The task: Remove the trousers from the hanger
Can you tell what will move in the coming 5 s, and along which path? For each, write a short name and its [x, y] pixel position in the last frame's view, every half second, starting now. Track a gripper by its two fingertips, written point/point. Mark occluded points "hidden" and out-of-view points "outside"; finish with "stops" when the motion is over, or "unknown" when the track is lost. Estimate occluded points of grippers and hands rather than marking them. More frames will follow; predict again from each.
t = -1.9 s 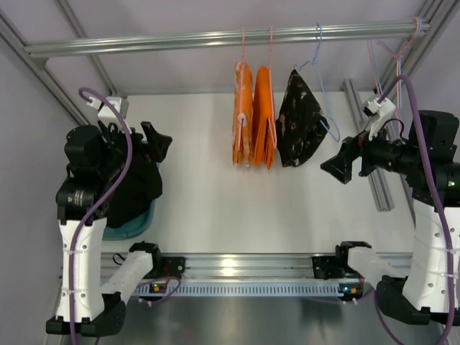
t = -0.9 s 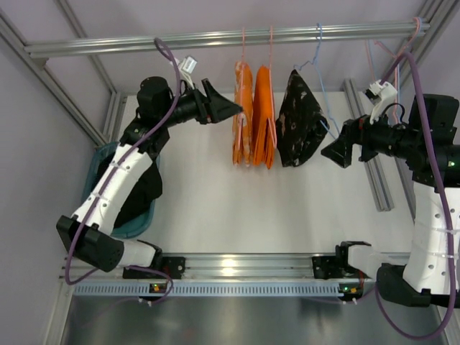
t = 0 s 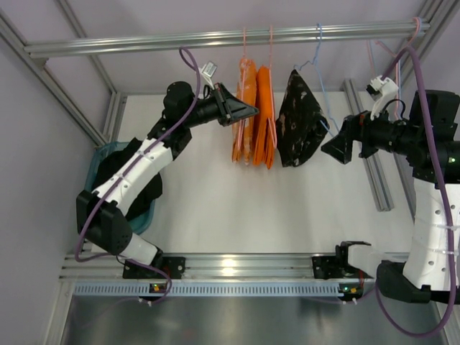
orange and white patterned trousers: [244, 113] [233, 105] [216, 103] [220, 119] [214, 117] [211, 122] [204, 155] [218, 149] [221, 137] [222, 134] [227, 131]
pink wire hanger: [242, 96] [229, 91] [214, 96] [212, 113] [208, 114] [211, 119] [212, 128] [224, 119] [227, 109] stops
robot's left gripper: [259, 110]/[259, 110] [251, 99]/[252, 98] [234, 116]/[234, 116] [229, 131]/[229, 131] [227, 132]/[227, 132] [214, 123]/[225, 130] [173, 136]/[195, 160] [191, 153]/[208, 176] [202, 147]/[218, 169] [207, 140]/[226, 157] [216, 143]/[234, 159]
robot's right gripper: [321, 147]/[344, 136] [315, 136]/[334, 124] [273, 93]/[290, 78] [205, 104]/[223, 91] [189, 105]/[205, 101] [194, 112]/[194, 112] [201, 121]/[201, 121] [207, 108]/[207, 108] [209, 92]/[209, 92] [209, 89]/[209, 89] [211, 87]/[211, 87]

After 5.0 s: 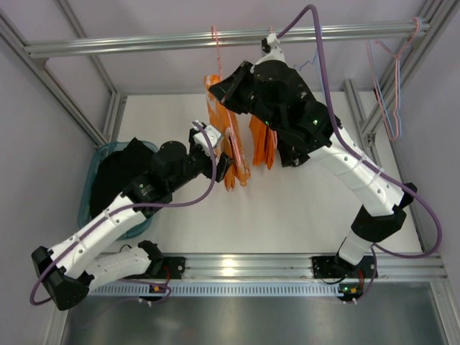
orange and white patterned trousers: [227, 132] [221, 126] [219, 124] [207, 113] [169, 66] [87, 125] [77, 196] [98, 189] [115, 189] [122, 188] [123, 188]
pink wire hanger: [226, 106] [228, 106] [238, 118] [242, 141] [240, 156] [245, 158] [252, 159] [258, 163] [267, 163] [261, 176] [232, 176]
robot's left gripper: [216, 143]/[234, 160] [216, 147]/[217, 148] [209, 133]/[211, 134] [206, 58]/[208, 59] [135, 10]/[138, 11] [52, 98]/[55, 98] [36, 183]/[39, 181] [98, 161]/[100, 161] [129, 163]/[151, 169] [124, 137]/[158, 158] [169, 158]/[185, 184]
robot's right gripper: [211, 87]/[211, 87] [213, 87]/[213, 87] [229, 99]/[229, 99] [235, 125]/[235, 125] [234, 146]/[234, 146] [238, 151]/[238, 151] [245, 153]/[245, 153] [249, 158]/[249, 158] [263, 155]/[263, 155] [257, 176]/[257, 176] [218, 176]/[218, 176]

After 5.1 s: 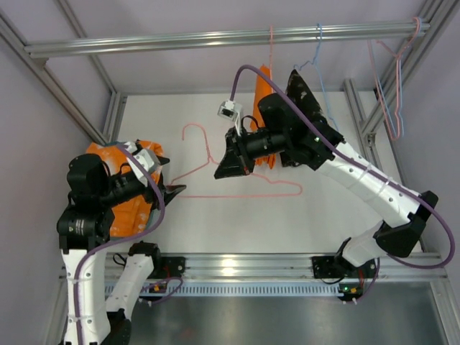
pink wire hanger: [226, 175] [216, 178] [213, 173] [213, 171] [212, 173] [212, 174] [214, 170] [238, 149] [307, 131] [402, 121] [380, 118]
robot's left gripper: [171, 159]/[186, 185] [178, 172]/[180, 177] [178, 176]/[178, 176] [174, 177]/[174, 177] [171, 177]/[171, 177] [172, 176]/[172, 177] [172, 175]/[172, 176] [166, 140]/[183, 166] [164, 128]/[185, 139] [158, 142]/[182, 148] [149, 151]/[174, 157]
robot's right gripper: [214, 176]/[214, 176] [204, 185]/[204, 185] [226, 188]/[235, 161] [246, 192]/[249, 171] [252, 176]/[252, 176] [252, 188]/[256, 172] [254, 185]/[254, 185] [271, 171]/[271, 171] [335, 172]/[335, 172] [396, 186]/[396, 186] [377, 142]/[377, 142]

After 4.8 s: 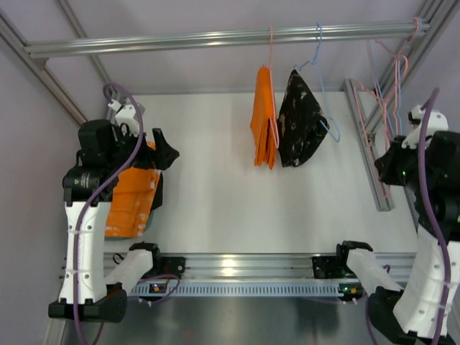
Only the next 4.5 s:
pink wire hanger: [378, 129] [383, 95] [387, 80] [388, 83] [395, 78] [397, 78] [388, 84] [383, 82] [380, 78] [375, 80]
robot's left gripper: [153, 149]/[178, 154] [146, 152]/[172, 159] [145, 152]/[172, 159] [146, 152]/[172, 159] [145, 154]/[172, 161] [146, 154]/[172, 161] [146, 155]/[172, 162] [146, 156]/[172, 162] [148, 158]/[173, 164] [148, 166]/[174, 171]
robot's right gripper: [378, 162]/[378, 162] [378, 118]/[378, 118] [395, 108]/[395, 108] [393, 119]/[393, 119] [399, 113]/[399, 113] [398, 110]/[398, 110] [393, 116]/[393, 116] [390, 116]/[390, 116] [376, 125]/[401, 125] [377, 139]/[413, 128]

